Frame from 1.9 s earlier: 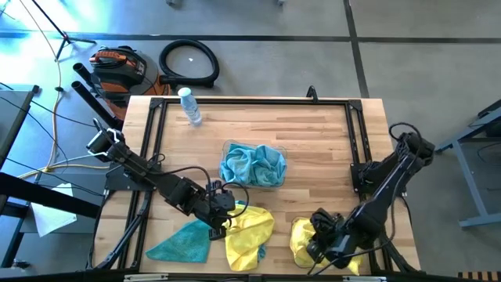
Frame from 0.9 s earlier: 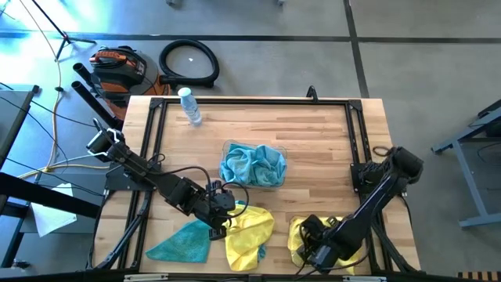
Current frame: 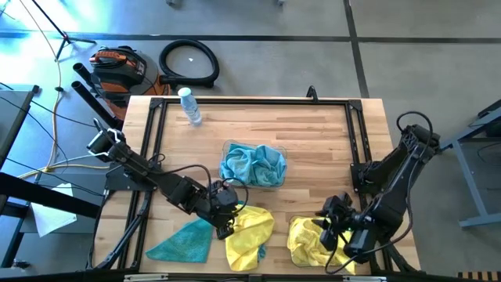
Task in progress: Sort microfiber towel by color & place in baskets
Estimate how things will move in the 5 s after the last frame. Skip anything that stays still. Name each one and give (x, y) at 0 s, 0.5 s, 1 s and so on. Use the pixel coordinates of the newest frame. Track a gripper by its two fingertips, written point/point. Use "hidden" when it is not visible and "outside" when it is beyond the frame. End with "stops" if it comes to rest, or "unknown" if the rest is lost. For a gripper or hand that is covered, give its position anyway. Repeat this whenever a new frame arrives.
teal towel: (186, 241) (186, 241) (187, 240) (187, 239) (193, 233) (212, 211) (253, 161) (272, 147) (260, 163) stops
robot's left gripper: (236, 210)/(237, 214) (212, 208)/(220, 215) (197, 229)/(208, 233) (190, 242)/(201, 245) (194, 244)/(195, 244) (205, 228)/(205, 228) (241, 172)/(241, 172) (265, 156)/(265, 156) (251, 169)/(251, 169) (258, 172)/(258, 174) (256, 164)/(258, 169)
robot's right gripper: (313, 221)/(316, 215) (318, 205)/(321, 199) (323, 194)/(323, 191) (320, 195)/(321, 193) (320, 196)/(320, 194) (320, 196)/(320, 194) (318, 190)/(319, 188) (318, 187)/(318, 185) (317, 183)/(318, 181) stops

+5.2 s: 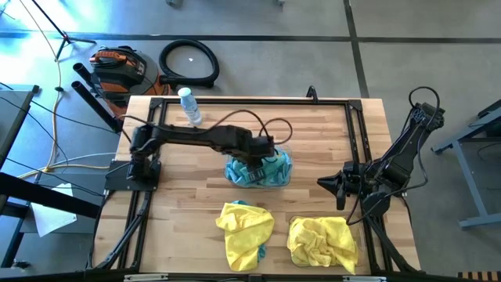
yellow towel: (246, 233) (246, 233) (246, 233) (246, 233) (246, 233) (246, 233) (246, 233) (245, 233) (246, 232) (249, 225) (276, 230)
robot's left gripper: (256, 158)/(258, 163) (270, 159)/(272, 164) (265, 170)/(267, 175) (263, 164)/(265, 169) (248, 171)/(251, 176) (227, 205)/(229, 211) (200, 206)/(201, 212) (195, 209)/(196, 215) (195, 210)/(196, 217) (199, 209)/(199, 215) (205, 207)/(206, 213)
robot's right gripper: (317, 182)/(318, 181) (317, 183)/(318, 181) (317, 182)/(318, 181) (318, 183)/(318, 181) (314, 189)/(315, 187) (285, 210)/(285, 202) (250, 226)/(253, 213) (243, 233)/(246, 221) (244, 227)/(246, 224) (244, 219)/(244, 218) (284, 223)/(284, 223)

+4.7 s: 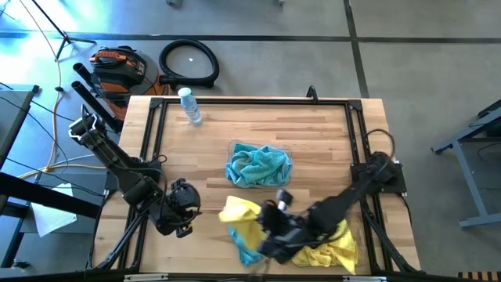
yellow towel: (250, 222) (294, 235) (319, 242) (319, 242) (319, 241) (321, 238) (322, 237) (323, 237) (323, 238) (324, 235) (323, 231)
clear plastic basket: (326, 242) (326, 242) (326, 241) (325, 239) (325, 236) (327, 233) stops
robot's left gripper: (200, 207)/(201, 213) (210, 207)/(212, 213) (233, 224)/(234, 230) (245, 235)/(247, 241) (247, 237)/(249, 243) (247, 237)/(249, 242) (247, 236)/(249, 241) (247, 235)/(249, 240) stops
robot's right gripper: (255, 218)/(255, 218) (304, 228)/(304, 228) (333, 245)/(333, 245) (318, 249)/(318, 249) (315, 243)/(315, 242) (319, 245)/(320, 238) (329, 249)/(331, 241) (334, 255)/(336, 248) (333, 252)/(333, 252) (341, 230)/(341, 229) (330, 231)/(330, 231)

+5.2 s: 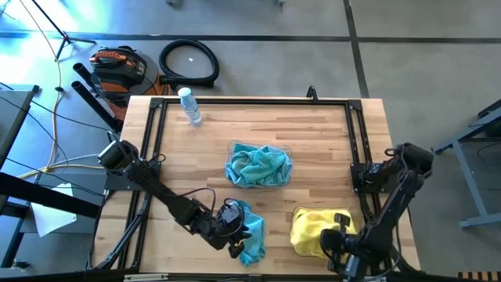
yellow towel: (323, 233) (323, 232) (323, 233) (320, 232) (319, 232) (322, 233) (323, 233) (328, 235) (332, 237) (329, 236) (325, 233)
robot's right gripper: (324, 241)/(324, 241) (319, 244)/(320, 242) (324, 250)/(326, 244) (317, 235)/(319, 228) (316, 235)/(318, 230) (318, 239)/(320, 233) (318, 230)/(321, 225) (307, 230)/(310, 225) (309, 231)/(312, 226) (323, 235)/(327, 230) (342, 240)/(347, 236)

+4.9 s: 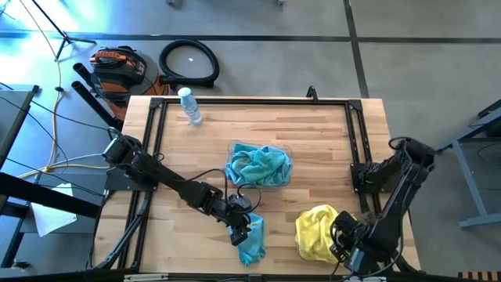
light blue towel: (246, 231) (246, 231) (246, 231) (246, 231) (246, 231) (247, 232) (249, 235) (253, 198) (257, 179) (260, 168) (262, 162)
robot's left gripper: (249, 225)/(250, 231) (248, 225)/(250, 231) (248, 226)/(250, 231) (248, 226)/(250, 231) (252, 229)/(253, 235) (253, 229)/(255, 235) (251, 233)/(251, 233) (253, 198)/(253, 198) (258, 153)/(258, 153) (266, 156)/(266, 156) (261, 162)/(261, 162)
robot's right gripper: (344, 239)/(349, 235) (332, 236)/(336, 232) (337, 247)/(342, 242) (326, 234)/(330, 229) (326, 229)/(329, 223) (326, 225)/(329, 220) (320, 223)/(323, 217) (316, 219)/(319, 213) (317, 193)/(321, 189) (307, 178)/(311, 176) (304, 172)/(308, 170)

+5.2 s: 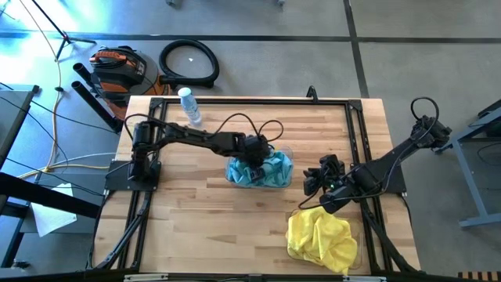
robot's left gripper: (260, 165)/(260, 165) (259, 158)/(261, 163) (261, 150)/(262, 155) (262, 170)/(263, 175) (260, 175)/(261, 180) (262, 166)/(262, 171) (260, 156)/(261, 161) (256, 167)/(257, 172) (253, 162)/(254, 168) (240, 153)/(241, 154) (218, 155)/(218, 155)
robot's right gripper: (304, 172)/(308, 170) (304, 172)/(308, 170) (304, 172)/(308, 169) (304, 172)/(308, 169) (304, 172)/(308, 170) (305, 172)/(309, 169) (305, 172)/(310, 169) (305, 172)/(310, 170) (306, 172)/(310, 170) (310, 177)/(314, 174) (311, 179)/(316, 176)

